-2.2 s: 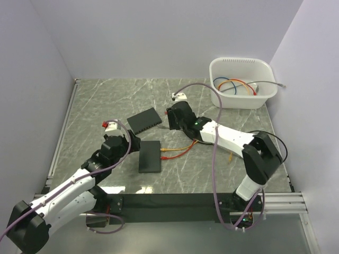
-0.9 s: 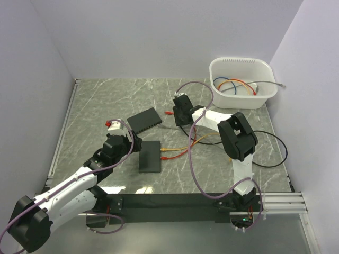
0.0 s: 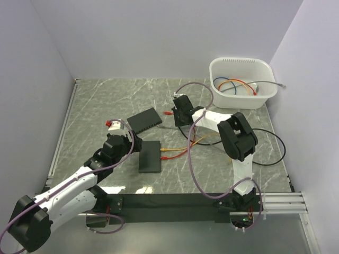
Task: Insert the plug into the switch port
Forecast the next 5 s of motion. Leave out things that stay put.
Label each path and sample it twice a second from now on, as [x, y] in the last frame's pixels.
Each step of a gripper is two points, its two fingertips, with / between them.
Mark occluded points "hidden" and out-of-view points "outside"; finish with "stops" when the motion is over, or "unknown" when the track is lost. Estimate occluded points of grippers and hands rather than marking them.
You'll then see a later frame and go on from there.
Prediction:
black network switch with cables: [150, 157] [150, 157] [153, 159] [155, 161] stops
black ethernet cable: [243, 144] [233, 142] [229, 144] [226, 146] [227, 151] [233, 158] [230, 160] stops
red ethernet cable: [183, 136] [185, 138] [191, 147] [196, 154] [198, 156] [203, 158] stops
yellow ethernet cable: [203, 144] [204, 151] [209, 161] [213, 167] stops
grey ethernet cable: [198, 137] [204, 141] [205, 141] [208, 140] [213, 140] stops
robot's left gripper: [127, 141]/[141, 139] [128, 142]/[141, 140] [134, 148]/[147, 146] [134, 144]/[146, 141] [134, 145]/[146, 142] [135, 149]/[146, 146] [136, 151]/[148, 148] [138, 153]/[150, 150] [139, 153]/[150, 150] [138, 153]/[149, 150] [142, 154]/[153, 152]
robot's right gripper: [176, 124]/[178, 124] [172, 129]/[174, 128] [171, 162]/[172, 162] [179, 105]/[181, 105] [183, 145]/[184, 144] [175, 168]/[176, 167] [168, 176]/[169, 176] [166, 177]/[168, 176] [167, 180]/[173, 176] [170, 181]/[176, 178] [173, 179]/[174, 178]

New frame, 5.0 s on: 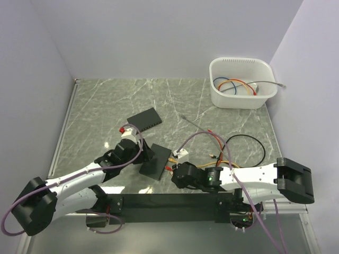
robot's left gripper: [143, 155]/[154, 153] [160, 160]/[169, 158] [169, 156]/[172, 155] [168, 155]/[169, 155] [169, 150]/[169, 150] [168, 150]/[169, 150] [169, 151]/[170, 150] [169, 151]/[170, 150] [165, 153]/[172, 151] [146, 151]/[156, 148] [142, 152]/[151, 148]
robot's right gripper: [173, 179]/[174, 179] [169, 174]/[170, 174] [167, 168]/[168, 167] [165, 164]/[176, 157] [166, 164]/[170, 161] [165, 164]/[169, 161] [165, 164]/[168, 162] [166, 163]/[168, 162] [168, 163]/[169, 162] [171, 170]/[172, 169] [172, 178]/[173, 177]

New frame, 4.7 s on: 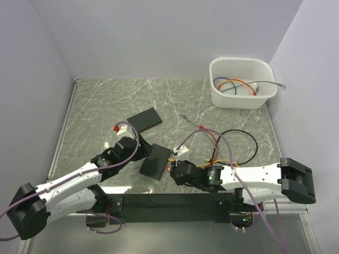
robot's left gripper: [143, 150]/[152, 147] [143, 153]/[152, 150] [149, 153]/[157, 152] [153, 151]/[160, 150] [152, 152]/[160, 150] [151, 153]/[157, 151] [151, 153]/[157, 152] [152, 154]/[159, 152] [150, 157]/[157, 155] [150, 159]/[157, 157] [149, 160]/[155, 157]
robot's right gripper: [172, 174]/[173, 173] [170, 180]/[171, 180] [166, 180]/[167, 179] [166, 179]/[167, 179] [166, 179]/[167, 178] [164, 179]/[165, 178] [163, 180]/[164, 179] stops

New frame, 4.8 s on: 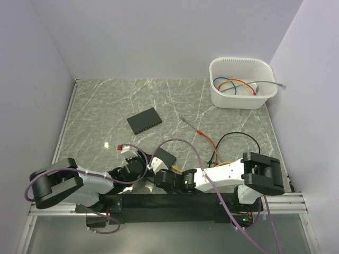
black network switch with cables: [158, 165] [158, 164] [158, 164] [155, 166] [153, 169] [152, 170] [153, 170] [158, 170] stops
black ethernet cable: [224, 159] [224, 158] [224, 157] [221, 154] [213, 141] [211, 139] [211, 139] [213, 140] stops
red ethernet cable: [199, 160] [199, 159] [200, 158] [198, 155] [191, 148] [189, 147] [189, 147] [193, 150] stops
yellow ethernet cable: [217, 170] [216, 169] [216, 168] [213, 165] [208, 158] [207, 156] [207, 156] [213, 158] stops
robot's left gripper: [149, 160]/[156, 157] [148, 159]/[155, 157] [147, 160]/[154, 157] [140, 165]/[149, 161] [140, 177]/[149, 173] [138, 172]/[149, 167] [140, 161]/[150, 156] [148, 159]/[157, 156] [146, 156]/[156, 153] [131, 150]/[144, 147] [125, 146]/[138, 142]
robot's right gripper: [164, 182]/[165, 181] [164, 181]/[165, 180] [165, 178]/[166, 177] [161, 177]/[162, 176] [151, 159]/[157, 154] [168, 142]/[176, 140] [173, 147]/[179, 147] [176, 162]/[182, 162] [173, 147]/[180, 147] [176, 122]/[183, 122] [180, 125]/[186, 125]

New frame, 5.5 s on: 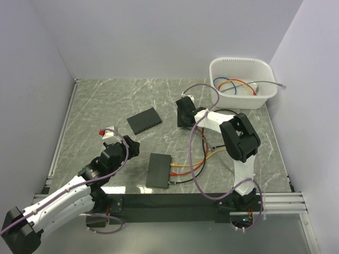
grey ethernet cable: [211, 148] [209, 149] [207, 149] [205, 153] [202, 156] [196, 162] [192, 166] [188, 169] [184, 169] stops
robot's left gripper: [126, 146]/[138, 143] [126, 146]/[138, 143] [126, 146]/[138, 143] [127, 146]/[139, 143] [132, 141]/[143, 138] [146, 135]/[151, 135] [146, 141]/[150, 143] [141, 139]/[144, 141] [143, 143]/[146, 144] [141, 143]/[144, 144] [142, 145]/[143, 145]
robot's right gripper: [180, 125]/[185, 125] [178, 125]/[181, 125] [173, 126]/[178, 126] [174, 131]/[174, 131] [165, 126]/[165, 126] [159, 153]/[159, 153] [156, 156]/[156, 156] [152, 162]/[152, 162] [146, 157]/[146, 157] [145, 156]/[145, 156] [144, 153]/[144, 153]

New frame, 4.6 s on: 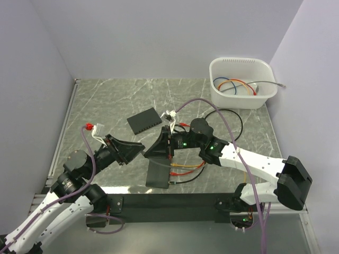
grey ethernet cable: [182, 169] [182, 169] [182, 164] [183, 161] [183, 160] [184, 160] [186, 159] [194, 150] [189, 140] [191, 139] [185, 137]
robot's left gripper: [141, 143]/[144, 145] [142, 145]/[142, 145] [141, 139]/[142, 139] [143, 137]/[143, 137] [143, 137]/[144, 137] [143, 136]/[144, 136] [142, 138]/[147, 135] [132, 137]/[142, 132] [124, 137]/[131, 132] [127, 131]/[132, 127] [129, 127]/[134, 123]
robot's right gripper: [144, 155]/[144, 155] [144, 153]/[144, 153] [149, 138]/[156, 131] [154, 141]/[161, 134] [146, 146]/[152, 139] [146, 145]/[148, 143] [148, 144]/[148, 144] [165, 126]/[165, 126] [158, 113]/[158, 113] [165, 109]/[165, 109] [156, 115]/[156, 115]

